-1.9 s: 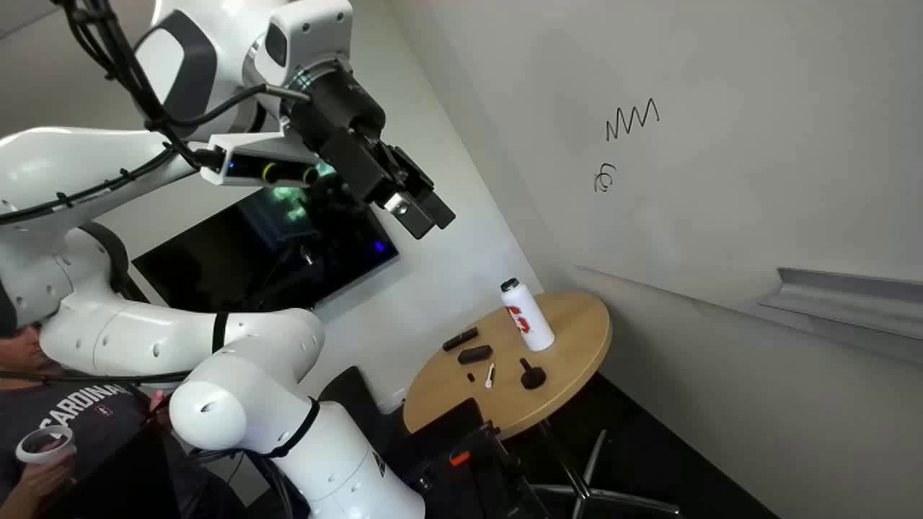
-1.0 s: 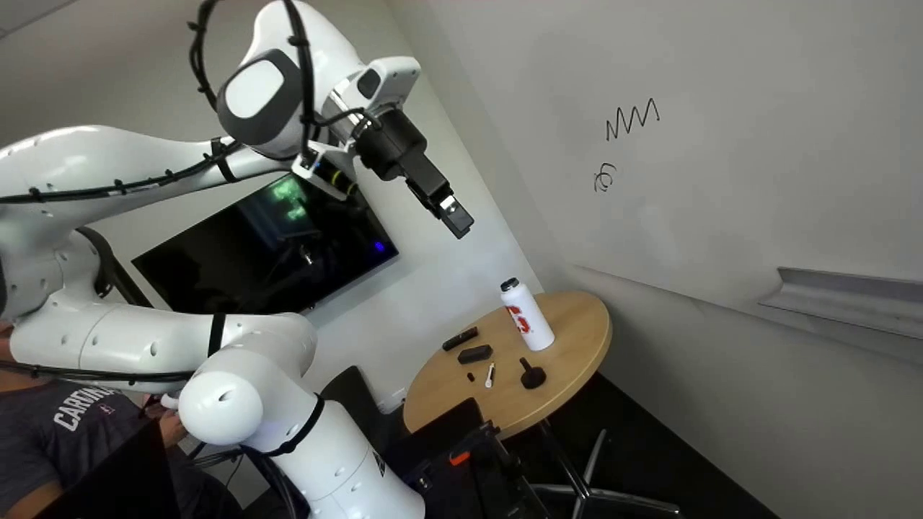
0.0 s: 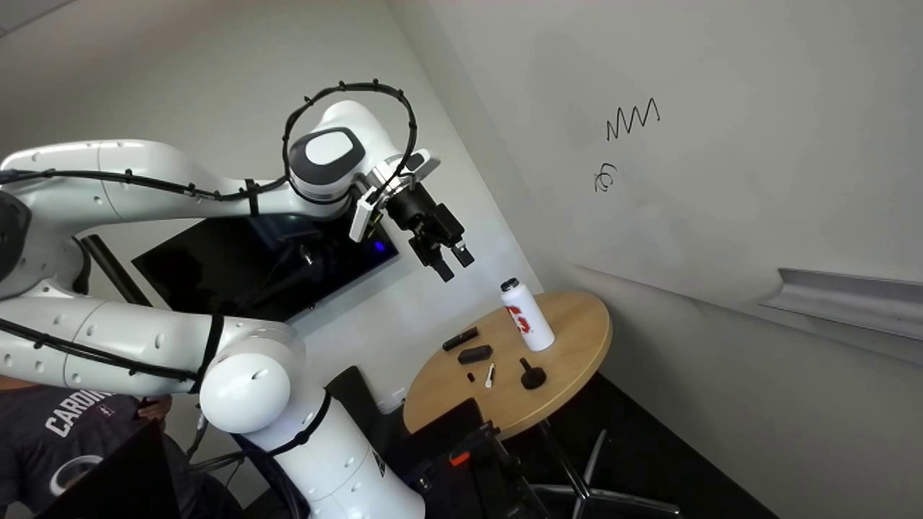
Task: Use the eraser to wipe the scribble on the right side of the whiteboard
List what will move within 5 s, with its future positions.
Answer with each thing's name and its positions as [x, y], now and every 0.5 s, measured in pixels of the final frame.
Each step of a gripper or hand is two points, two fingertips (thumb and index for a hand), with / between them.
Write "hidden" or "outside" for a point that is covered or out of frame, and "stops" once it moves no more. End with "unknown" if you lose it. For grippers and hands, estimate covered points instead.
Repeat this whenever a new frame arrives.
white VR controller: [78, 480] [151, 419] [149, 411] [115, 447] [167, 424] [181, 423] [127, 437] [89, 447] [116, 442] [131, 439] hidden
human hand on the left: outside [156, 415]/[175, 421] [147, 415]/[167, 414] outside [166, 427]/[183, 429] [176, 428]/[194, 431] [125, 443]/[145, 442] [84, 456]/[105, 451] outside outside outside
human hand on the right: [141, 411]/[164, 401] [133, 403]/[159, 393] [140, 389]/[163, 381] [139, 399]/[164, 383] stops
gripper: [470, 263]/[451, 278] [461, 273]/[437, 292] [445, 283]/[421, 305] [447, 284]/[422, 305] [440, 288]/[418, 310] [448, 301]/[430, 320] [444, 324]/[430, 340] [445, 325]/[432, 341] [455, 326]/[443, 342] [461, 329]/[451, 346] [462, 333]/[453, 349]

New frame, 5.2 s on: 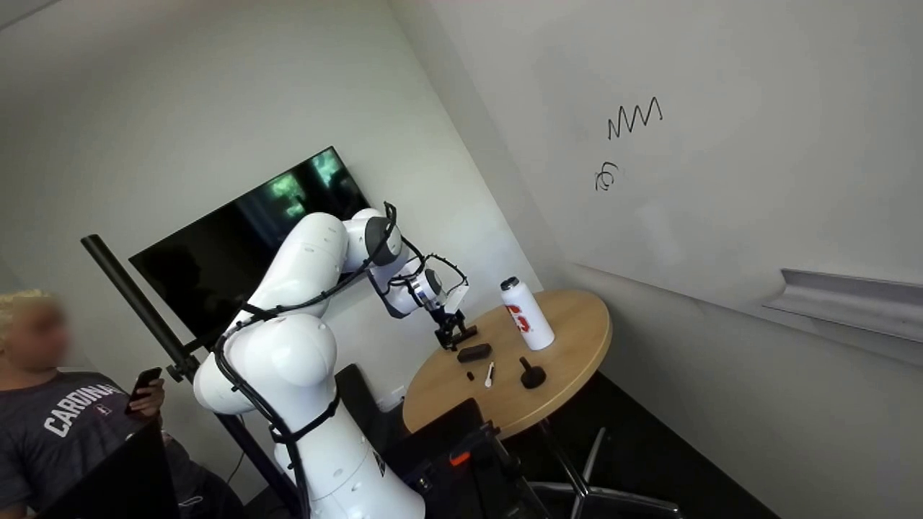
black whiteboard eraser: [475, 353] [475, 353] [475, 353] [475, 353] [475, 353] [475, 353] [472, 347] [469, 323] [462, 296] [459, 275] [465, 247]
white VR controller: hidden hidden hidden [168, 454] [169, 455] [169, 456] [126, 444] [68, 434] [69, 437] [94, 440] [91, 441]
human hand on the left: outside outside [166, 448]/[176, 453] [167, 454]/[177, 459] [167, 457]/[177, 462] [167, 457]/[177, 463] [122, 447]/[140, 448] [59, 438]/[82, 435] [63, 441]/[87, 438] [92, 445]/[117, 440] [87, 445]/[110, 441]
gripper: [464, 333]/[456, 349] [471, 336]/[462, 352] [476, 340]/[467, 356] [479, 342]/[470, 357] [480, 344]/[471, 359] [480, 347]/[474, 359] [480, 348]/[475, 357] [474, 318]/[469, 328] [472, 283]/[466, 294] [460, 284]/[455, 296] [469, 251]/[464, 265]

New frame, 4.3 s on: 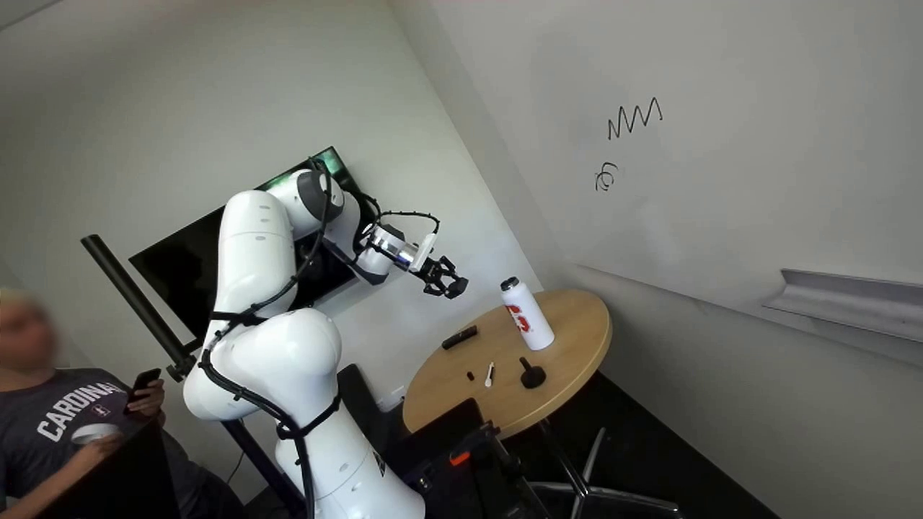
black whiteboard eraser: [456, 288] [462, 260] [469, 231] [474, 205] [478, 202] [503, 169] [512, 156] [542, 130] [557, 107] [567, 108] [575, 110]
white VR controller: [95, 440] [92, 441] [89, 442] [93, 441] [113, 458] [107, 459] [108, 458] hidden [61, 458] [30, 502] [66, 448]
human hand on the left: [95, 444]/[120, 440] [89, 445]/[113, 441] [83, 446]/[106, 442] [85, 445]/[106, 441] outside [95, 463]/[113, 460] outside outside [62, 458]/[82, 456] [34, 504]/[51, 498] [64, 450]/[85, 443]
gripper: [462, 282]/[456, 294] [464, 274]/[459, 287] [474, 224]/[469, 239] [477, 200]/[473, 215] [479, 199]/[476, 214] [508, 161]/[507, 178] [513, 150]/[514, 168] [546, 123]/[545, 142] [560, 104]/[559, 122] [570, 107]/[568, 125] [581, 111]/[575, 127]

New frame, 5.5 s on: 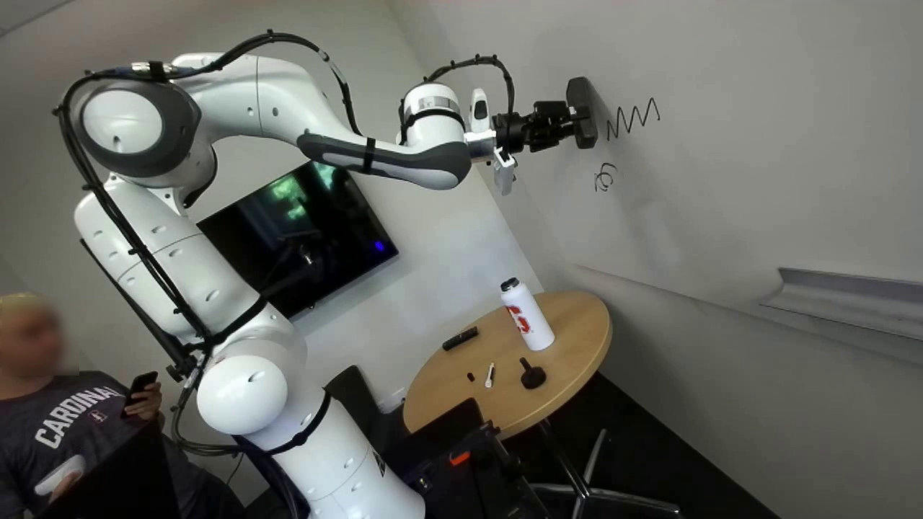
black whiteboard eraser: [581, 112] [589, 116] [597, 123] [609, 121] [621, 119] [646, 104] [642, 106] [607, 127] [585, 140] [571, 187] [545, 246]
white VR controller: [59, 480] [75, 477] [92, 477] [70, 492] [48, 508] [44, 511] [72, 484] [99, 457] [67, 440] [25, 431] [51, 440]
human hand on the left: [61, 484]/[79, 476] outside outside outside outside outside outside outside [61, 444]/[87, 437] [25, 438]/[53, 431] [47, 447]/[76, 442]
gripper: [586, 115]/[580, 129] [598, 122]/[588, 133] [603, 130]/[592, 138] [611, 133]/[602, 140] [624, 131]/[615, 137] [655, 114]/[646, 119] [658, 111]/[649, 116] [615, 135]/[604, 142] [592, 144]/[581, 152] [578, 190]/[565, 200] [556, 252]/[542, 261]

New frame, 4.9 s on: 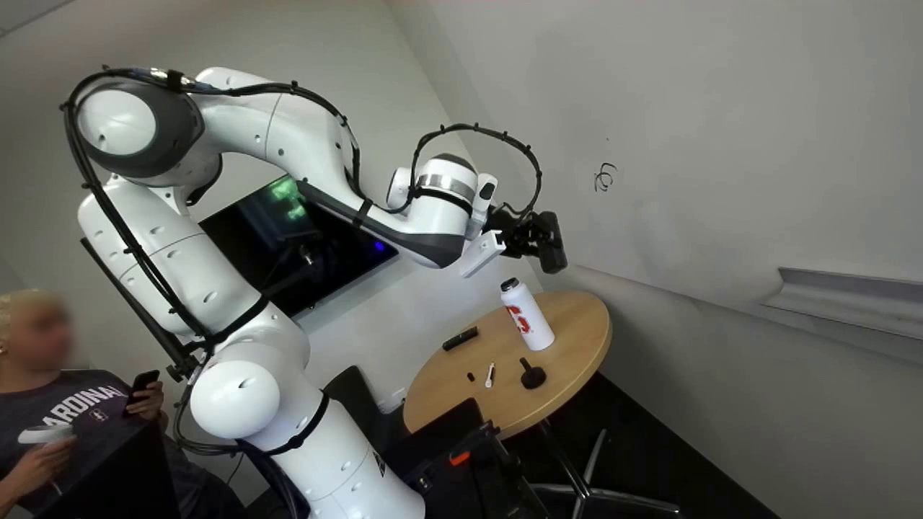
black whiteboard eraser: [549, 242] [532, 257] [505, 278] [468, 306] [455, 333] [444, 365] [444, 374] [449, 381] [453, 392] [459, 396] [460, 396]
white VR controller: [46, 440] [64, 440] [77, 438] [84, 440] [110, 451] hidden hidden hidden hidden hidden hidden
human hand on the left: [42, 447]/[71, 441] [61, 447]/[89, 443] [74, 445]/[101, 442] [77, 446]/[101, 443] [95, 458]/[114, 455] outside outside outside outside outside outside
gripper: [557, 244]/[543, 254] [557, 249]/[542, 259] [512, 281]/[497, 289] [473, 310]/[458, 317] [465, 327]/[450, 334] [444, 372]/[429, 377] [454, 369]/[440, 374] [460, 378]/[445, 383] [462, 389]/[447, 393] [466, 390]/[441, 396] [464, 377]/[437, 385]

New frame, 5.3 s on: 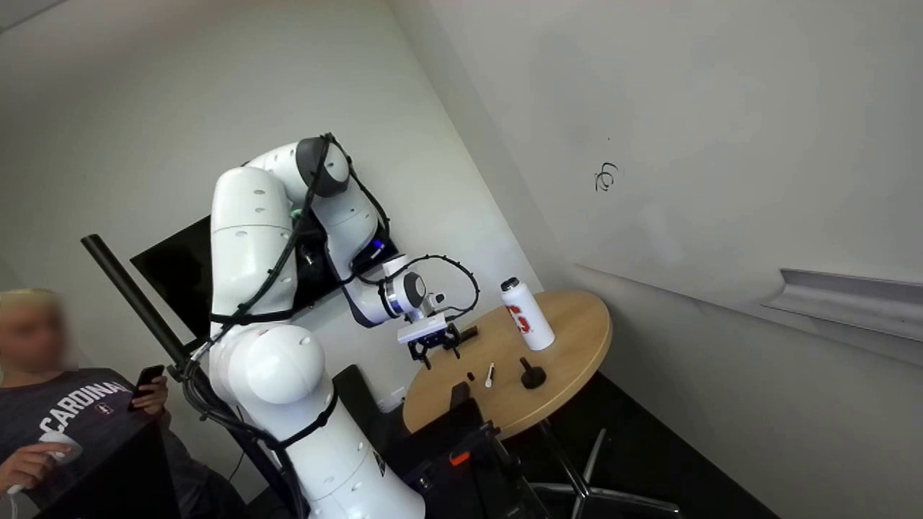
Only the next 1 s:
white VR controller: [52, 451] [37, 444] [88, 467]
human hand on the left: [37, 448]/[69, 448] [18, 442]/[45, 442] [72, 477]/[91, 473]
gripper: [458, 357]/[431, 367] [450, 318]/[426, 334] [445, 303]/[421, 321]

